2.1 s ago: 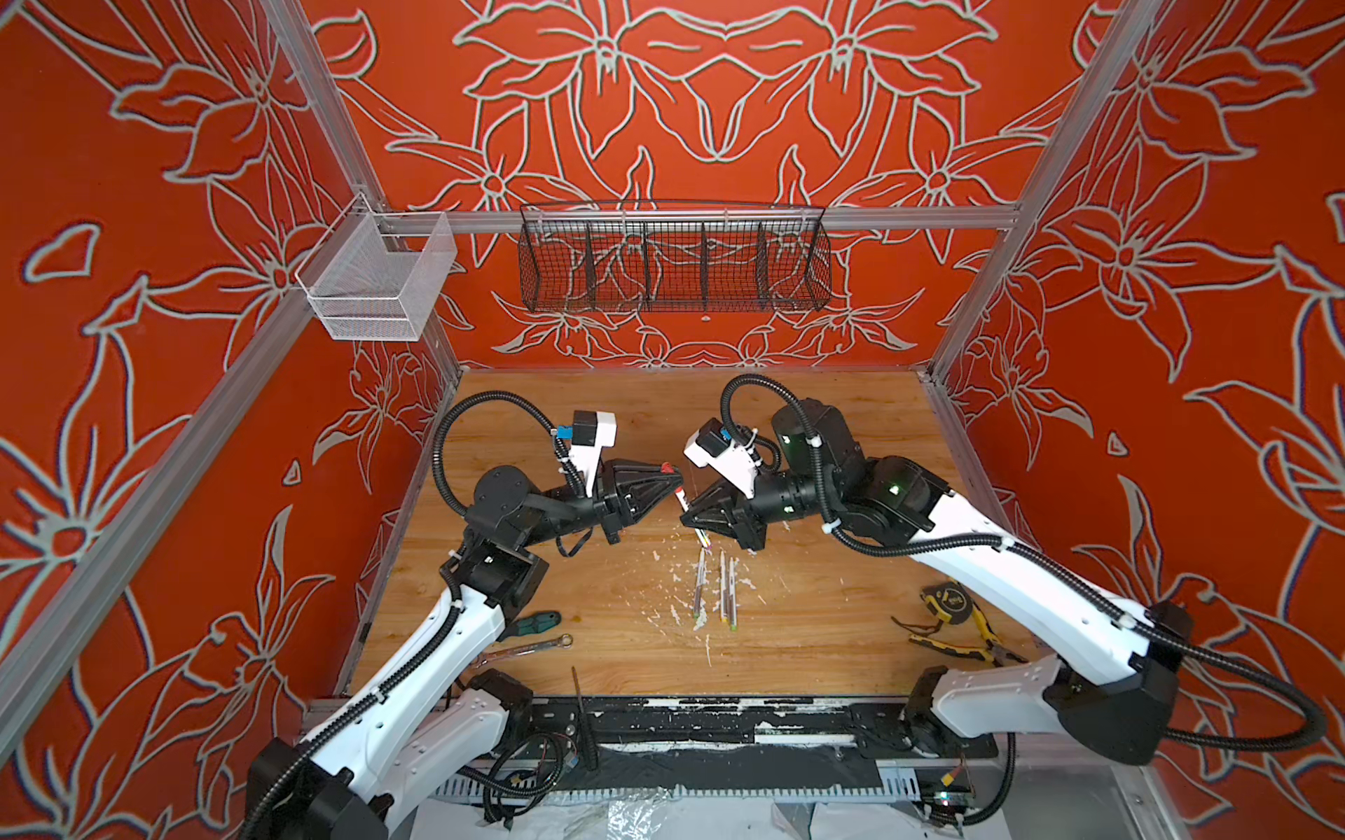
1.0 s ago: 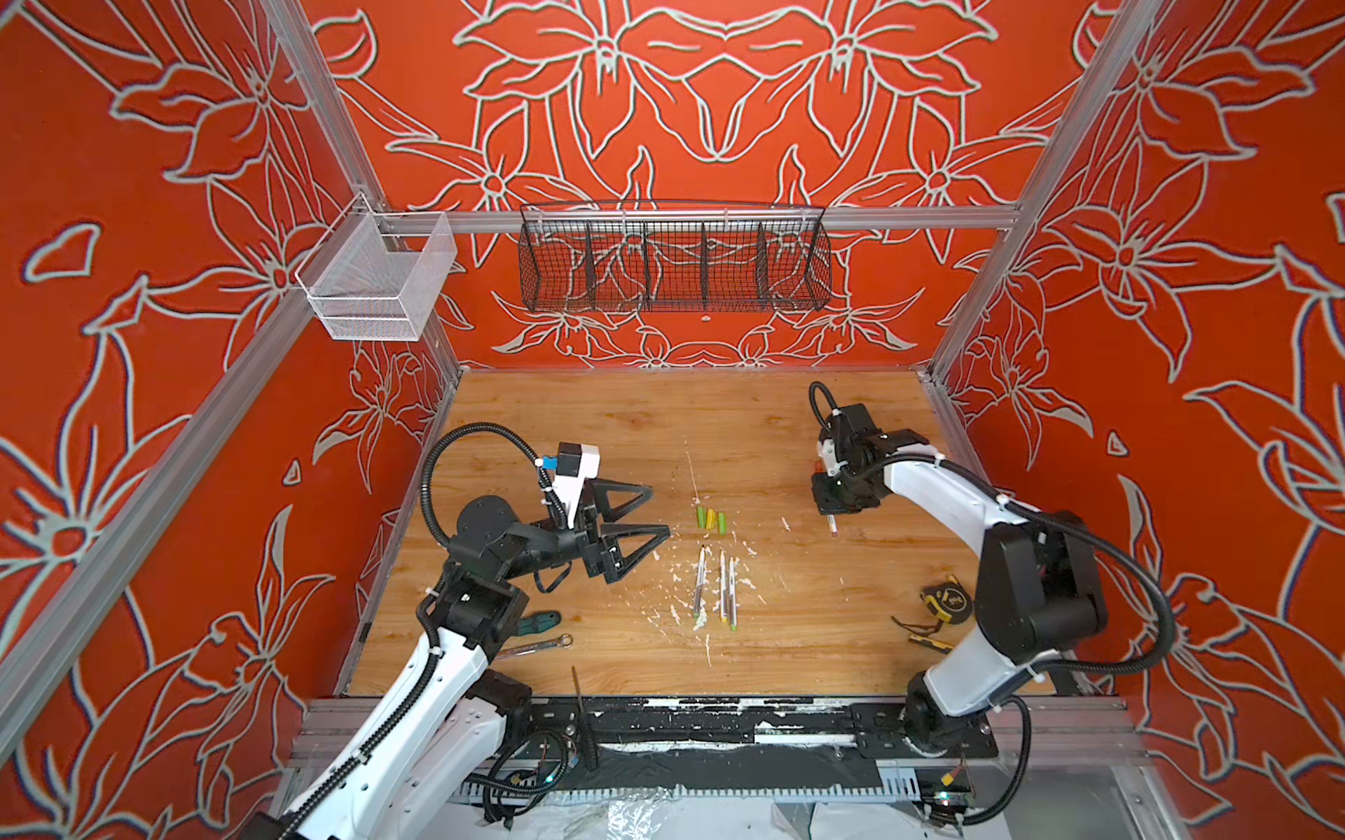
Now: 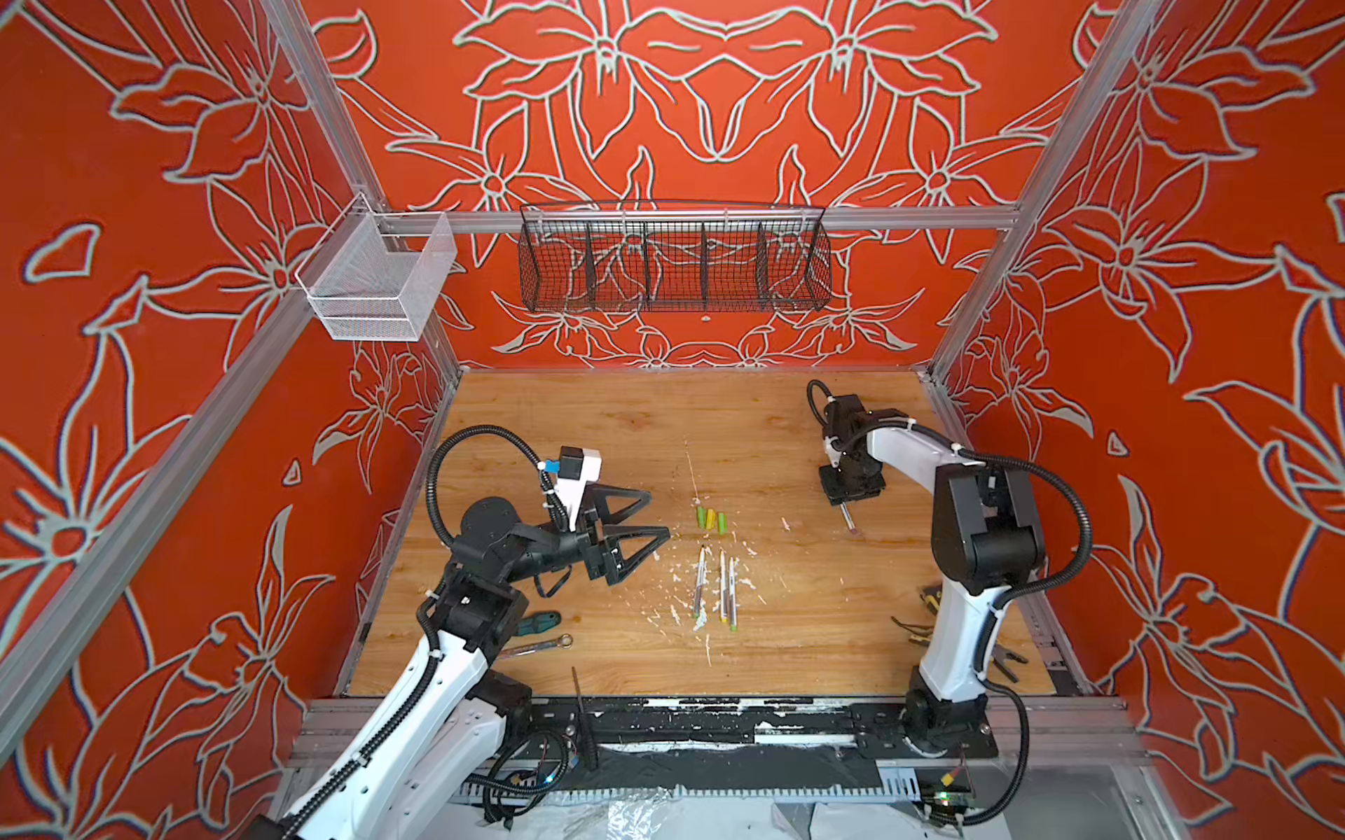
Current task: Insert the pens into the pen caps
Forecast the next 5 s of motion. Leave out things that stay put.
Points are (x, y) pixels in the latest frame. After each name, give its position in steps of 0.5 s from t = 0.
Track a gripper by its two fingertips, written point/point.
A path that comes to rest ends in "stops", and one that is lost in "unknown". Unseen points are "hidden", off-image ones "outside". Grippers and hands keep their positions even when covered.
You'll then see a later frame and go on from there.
left gripper: (649, 496)/(670, 531) (639, 496)/(667, 526) (620, 503)/(659, 521) (610, 510)/(655, 525) stops
right gripper: (830, 500)/(857, 496) (803, 514)/(823, 509) (754, 563)/(768, 559) (735, 587)/(751, 584) (729, 592)/(744, 590) (728, 591)/(742, 588) (723, 573)/(738, 569) (719, 535)/(734, 531) (714, 527)/(730, 523) stops

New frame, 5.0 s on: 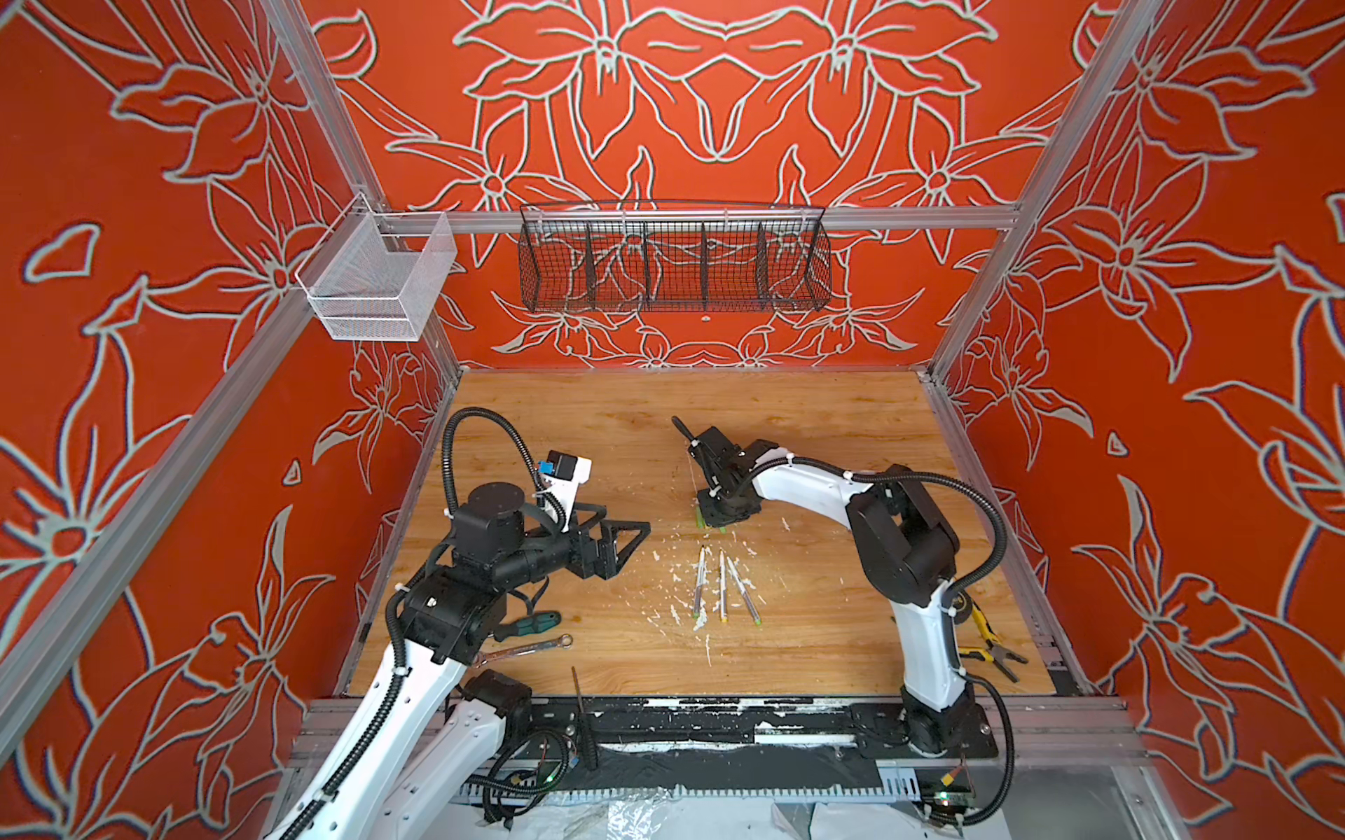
green pen cap: (721, 523) (721, 523) (720, 520) (711, 519) (701, 519) (691, 519) (685, 514) stops
left gripper: (605, 508)/(649, 525) (608, 510)/(652, 524) (619, 516)/(659, 526) (650, 521)/(672, 528) (678, 521)/(684, 527) stops
right gripper: (712, 525)/(725, 523) (714, 524)/(725, 522) (714, 520)/(724, 518) (706, 513)/(713, 514) (695, 508)/(701, 513) (685, 507)/(689, 513) (678, 502)/(683, 508) stops

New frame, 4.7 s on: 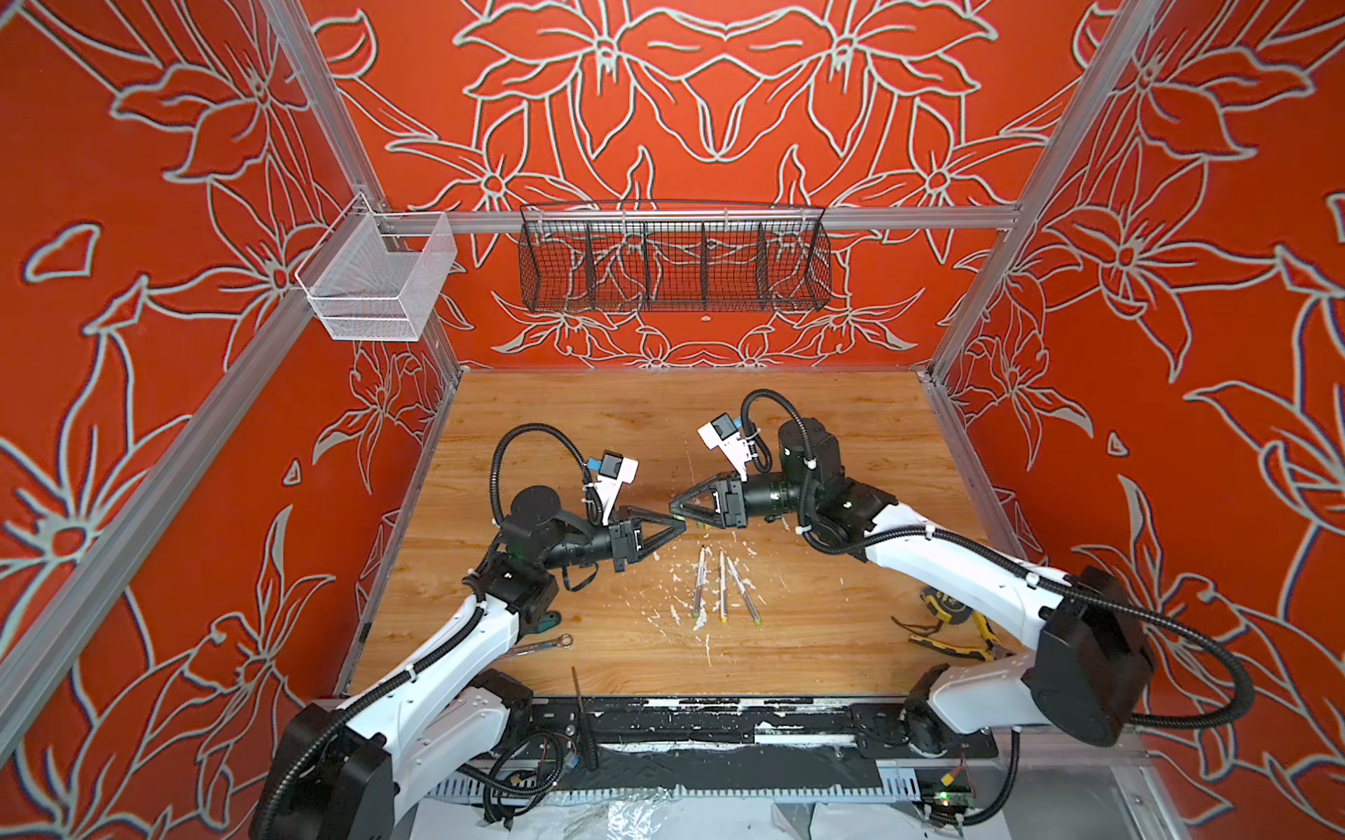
right gripper: (670, 504)/(675, 510) (670, 502)/(675, 508) (670, 502)/(675, 508) (672, 505)/(676, 511) (670, 511)/(674, 517) (668, 514)/(673, 521) (675, 516)/(685, 513) (698, 536)/(712, 522) (721, 570)/(736, 560) (742, 598)/(756, 592) (740, 595)/(752, 591)

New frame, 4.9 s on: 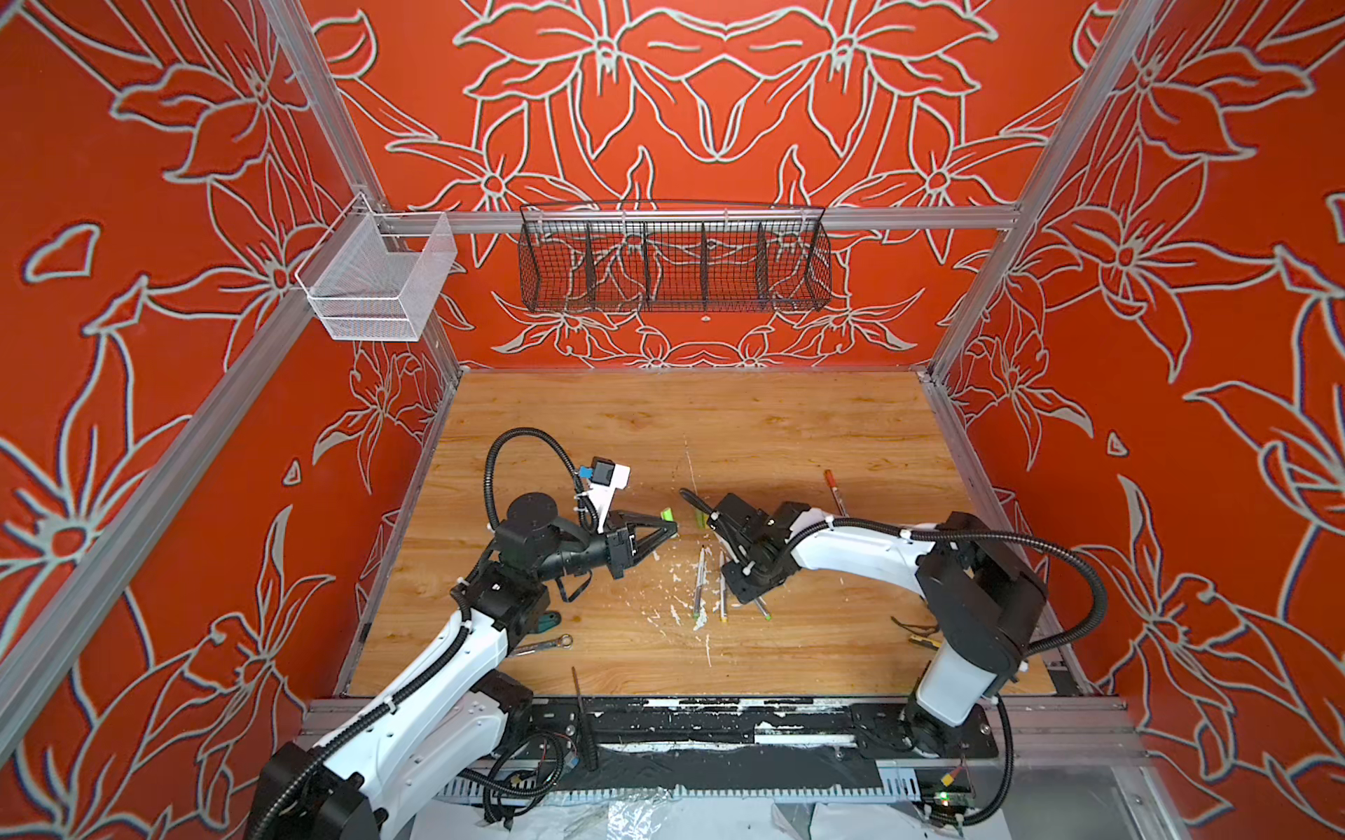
green pen cap: (668, 519) (664, 514) (641, 498) (629, 491) stops
white pen with green tip: (750, 588) (748, 580) (693, 577) (670, 562) (655, 551) stops
left gripper: (672, 523)/(679, 529) (670, 519)/(675, 525) (647, 500)/(652, 506) (635, 496)/(640, 502) stops
right gripper: (740, 596)/(752, 592) (742, 588)/(752, 584) (689, 582)/(698, 580) (667, 566)/(674, 564) (652, 556)/(658, 554) stops

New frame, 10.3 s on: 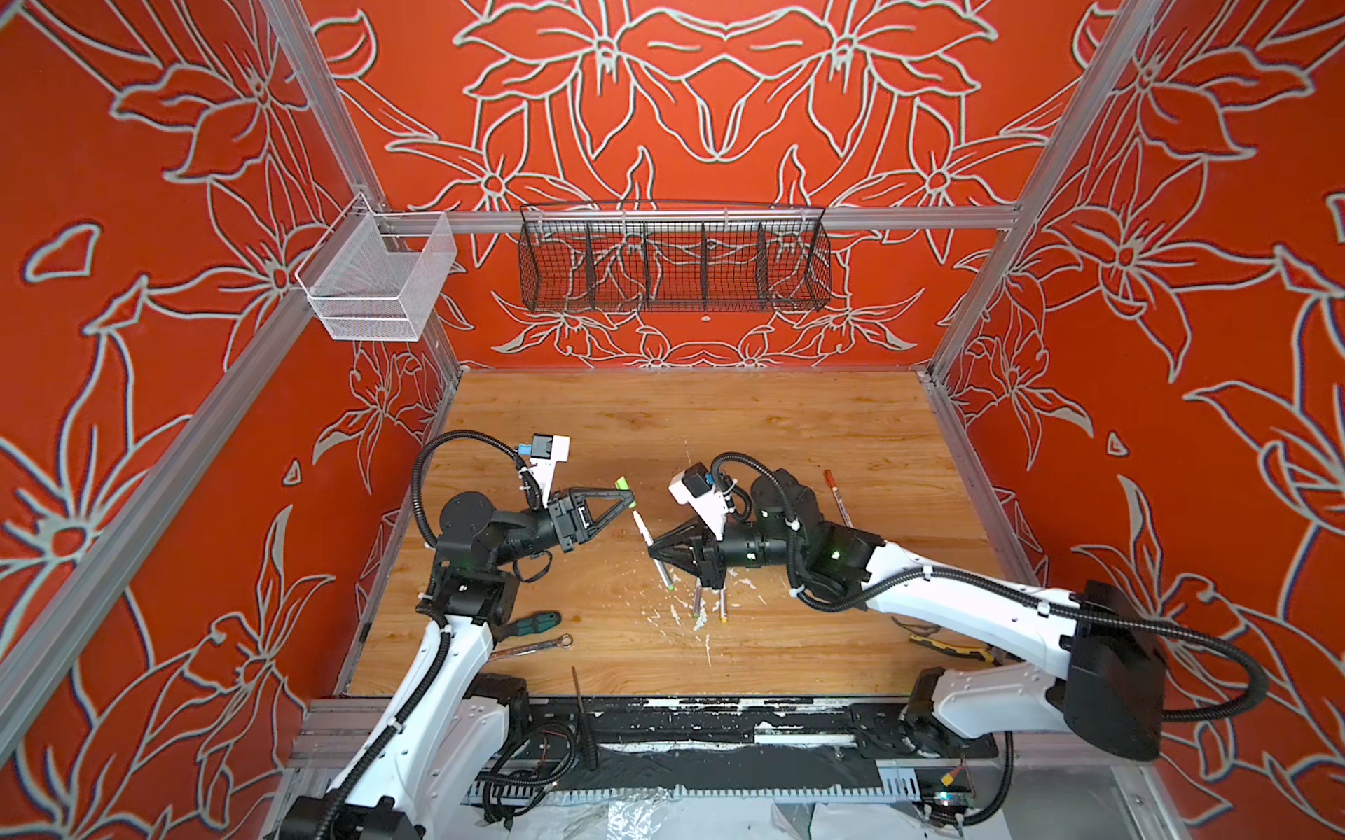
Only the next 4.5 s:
green pen cap: (624, 489) (625, 489) (626, 489) (626, 489) (634, 495) (641, 498) (655, 504) stops
left gripper: (631, 493)/(635, 500) (631, 493)/(635, 500) (631, 493)/(635, 500) (631, 493)/(635, 500) (640, 499)/(644, 505) (647, 502)/(652, 508) (659, 507)/(663, 515) (663, 511)/(670, 522) (655, 511)/(677, 534) (645, 498)/(676, 526)

